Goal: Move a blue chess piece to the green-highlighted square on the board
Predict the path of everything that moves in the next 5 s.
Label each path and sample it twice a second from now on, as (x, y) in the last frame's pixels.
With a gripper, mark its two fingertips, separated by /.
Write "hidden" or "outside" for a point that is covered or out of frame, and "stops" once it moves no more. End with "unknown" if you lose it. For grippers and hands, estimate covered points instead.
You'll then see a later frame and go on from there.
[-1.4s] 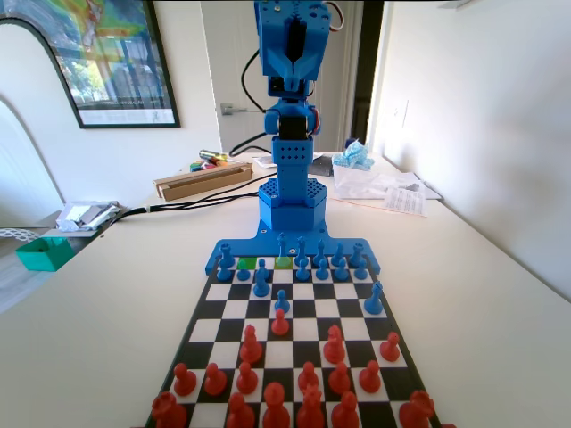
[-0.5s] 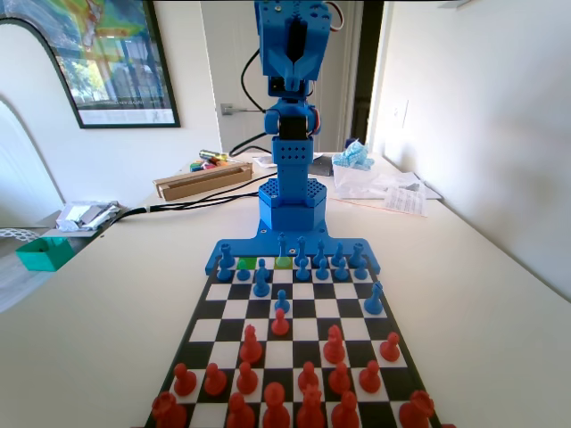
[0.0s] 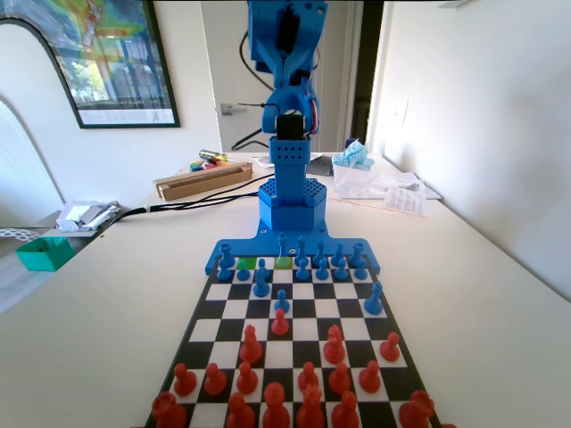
blue rook: (227, 256) (227, 256) (227, 256) (227, 256) (227, 256) (227, 256) (227, 256) (230, 252) (240, 248) (258, 249) (260, 251)
gripper: (270, 117)/(270, 117) (233, 163)/(233, 163) (214, 233)/(214, 233) (210, 262)/(221, 259) (224, 266)/(236, 262) (227, 268)/(239, 264) (226, 269)/(237, 265) (227, 270)/(231, 268) (241, 262)/(244, 260) (258, 267)/(262, 266) (263, 271)/(267, 269)

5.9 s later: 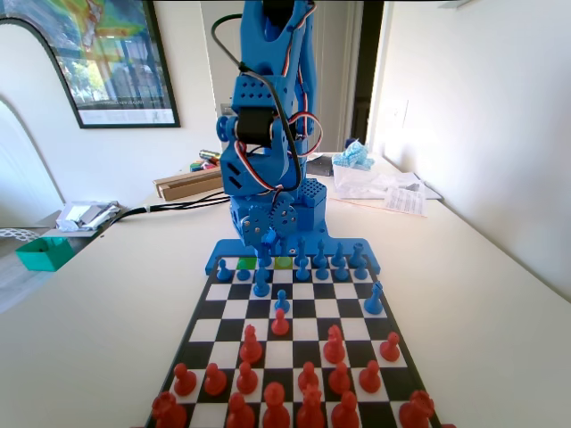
gripper: (261, 271)/(265, 269) (257, 267)/(269, 262) (252, 240)/(264, 235) (259, 244)/(273, 243) (268, 252)/(280, 250) (285, 242)/(294, 233) (285, 249)/(291, 239) (278, 260)/(285, 250) (279, 265)/(285, 257) (281, 268)/(284, 264) (281, 270)/(282, 267)

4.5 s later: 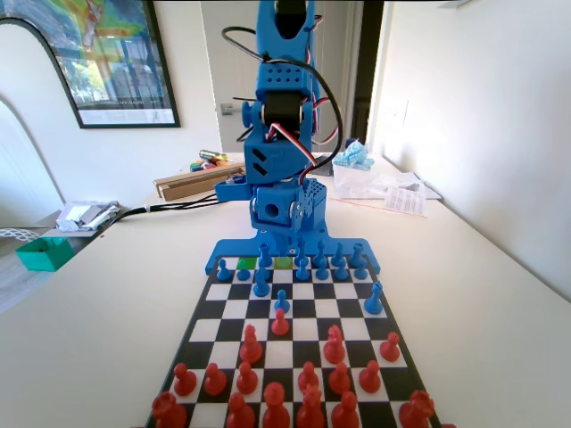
blue king: (283, 252) (284, 253) (280, 243) (260, 231) (243, 225) (241, 242) (243, 249) stops
gripper: (281, 268)/(284, 264) (281, 270)/(282, 267) (280, 258)/(281, 256) (265, 233)/(267, 231) (236, 241)/(240, 239) (237, 257)/(241, 256) (239, 262)/(242, 261) (237, 267)/(241, 265) (244, 260)/(253, 255) (231, 230)/(244, 223) (238, 161)/(256, 161)

